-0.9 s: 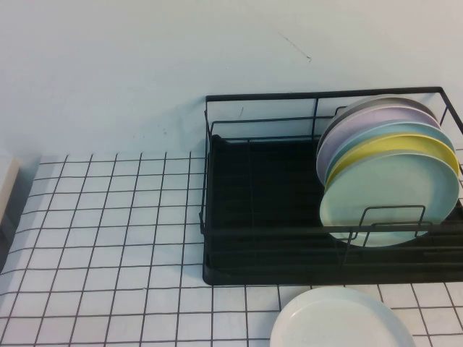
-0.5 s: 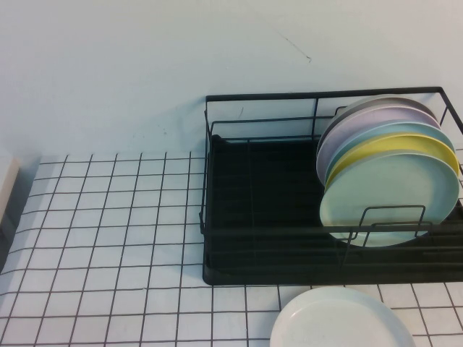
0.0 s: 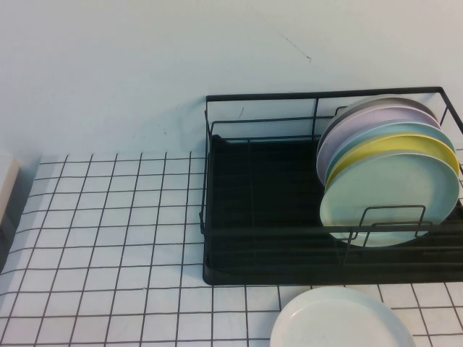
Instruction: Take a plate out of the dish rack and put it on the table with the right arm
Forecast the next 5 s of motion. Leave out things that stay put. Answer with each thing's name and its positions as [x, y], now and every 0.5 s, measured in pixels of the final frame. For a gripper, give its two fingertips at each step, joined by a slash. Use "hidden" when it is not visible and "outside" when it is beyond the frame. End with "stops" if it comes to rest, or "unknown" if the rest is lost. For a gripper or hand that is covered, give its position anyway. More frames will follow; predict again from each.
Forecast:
pale green plate: [389, 198] [389, 198] [389, 198] [389, 198] [389, 198] [389, 198] [390, 198] [436, 168] [407, 249] [352, 322] [351, 331]
black robot gripper: outside outside outside outside outside [435, 183]/[440, 150] [414, 168]/[419, 158] outside [441, 307]/[444, 316] [404, 313]/[409, 323] [407, 320]/[414, 330]

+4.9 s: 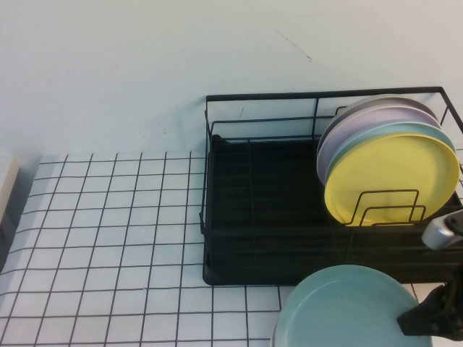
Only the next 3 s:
pale green plate: [353, 329] [344, 340] stops
black robot gripper: [398, 321]/[404, 330] [444, 317]/[457, 330] outside outside outside outside outside

